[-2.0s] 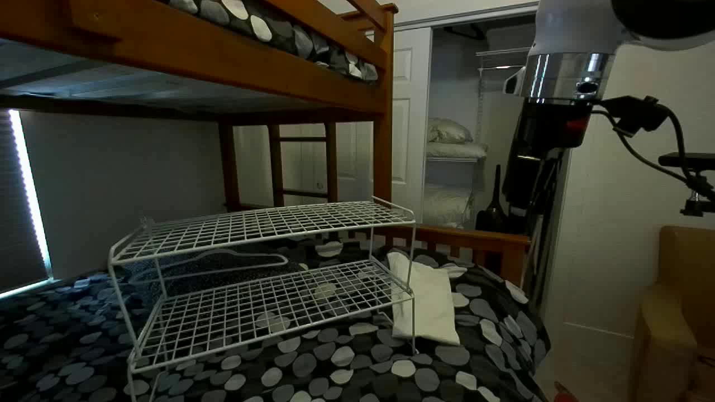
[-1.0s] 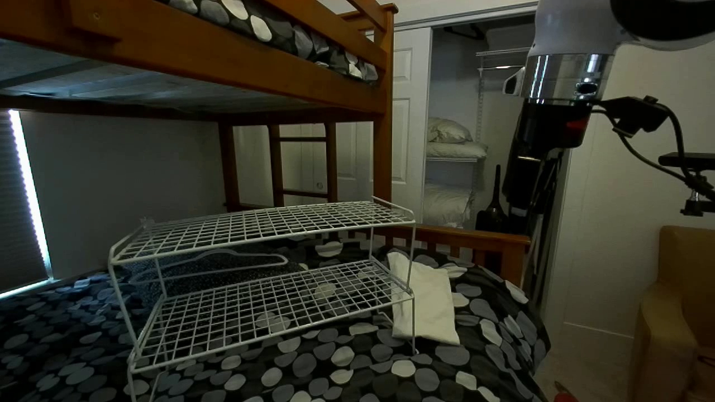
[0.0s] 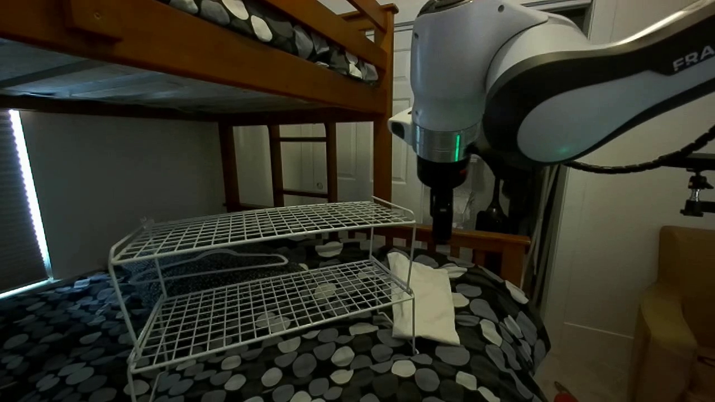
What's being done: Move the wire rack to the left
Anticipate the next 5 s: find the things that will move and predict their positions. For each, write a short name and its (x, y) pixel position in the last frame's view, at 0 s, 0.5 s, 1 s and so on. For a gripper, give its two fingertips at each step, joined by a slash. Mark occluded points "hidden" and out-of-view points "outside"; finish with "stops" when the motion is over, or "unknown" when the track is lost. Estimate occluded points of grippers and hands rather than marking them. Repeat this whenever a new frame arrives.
white wire rack: (270, 286) (270, 286) (270, 286) (270, 286) (270, 286) (270, 286) (270, 286) (270, 286) (270, 286) (269, 286) (253, 285)
gripper: (438, 204)/(441, 240) (391, 203)/(397, 244) (390, 198)/(397, 239) (380, 190)/(388, 233) (358, 203)/(365, 246) (337, 201)/(345, 244) (331, 200)/(340, 242) (330, 201)/(338, 243) (329, 198)/(336, 239) (322, 206)/(325, 228) (321, 220)/(321, 222)

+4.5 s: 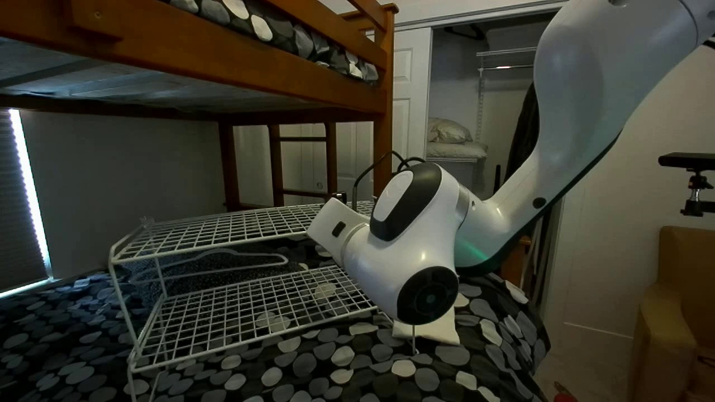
white wire rack: (270, 286) (254, 285) (238, 284) (214, 284) (174, 287) (141, 294) (121, 305) (126, 319) (110, 315) (102, 308) (94, 302)
gripper: (323, 206)/(325, 229) (321, 220)/(321, 222) (312, 216)/(312, 219) (289, 209)/(289, 212) (241, 197)/(242, 200) (130, 199)/(131, 203) (82, 196)/(83, 200) (85, 246)/(86, 250) (34, 218)/(37, 223) (9, 201)/(11, 206) outside

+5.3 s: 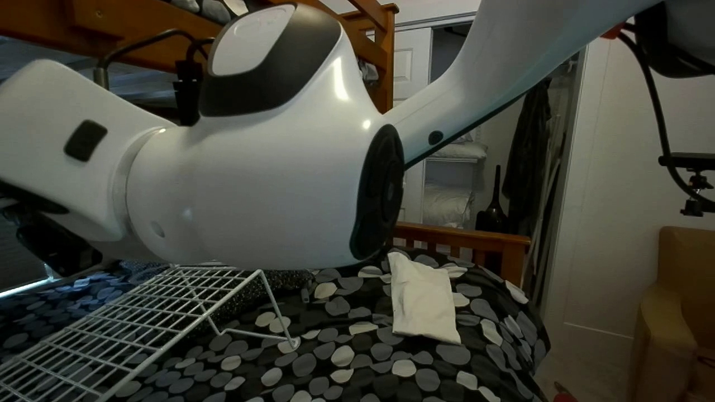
white wire rack: (89, 297) (86, 317) (63, 293) (48, 286) (43, 287) (42, 288) (62, 298) (85, 312) (110, 330) (122, 342) (120, 348)
gripper: outside outside outside outside outside outside outside outside outside (24, 288)/(26, 293) (34, 313)/(37, 318)

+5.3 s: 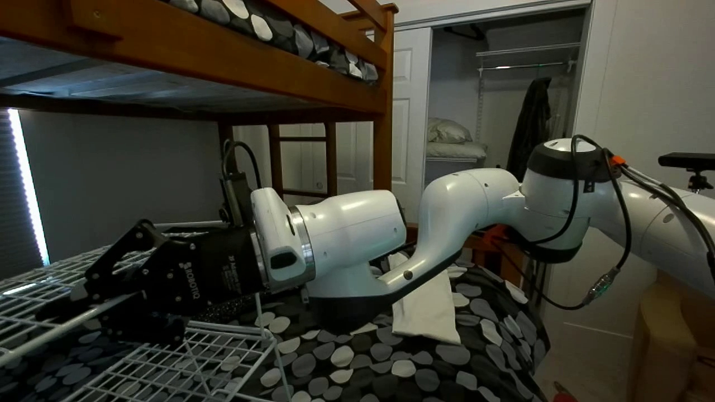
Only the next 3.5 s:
gripper: (43, 318)/(46, 322) (65, 319)/(67, 323) (84, 322)/(90, 335) (74, 312)/(102, 370) (60, 265)/(89, 354) (106, 317)/outside (185, 256)/(201, 350) (332, 236)/(365, 301)

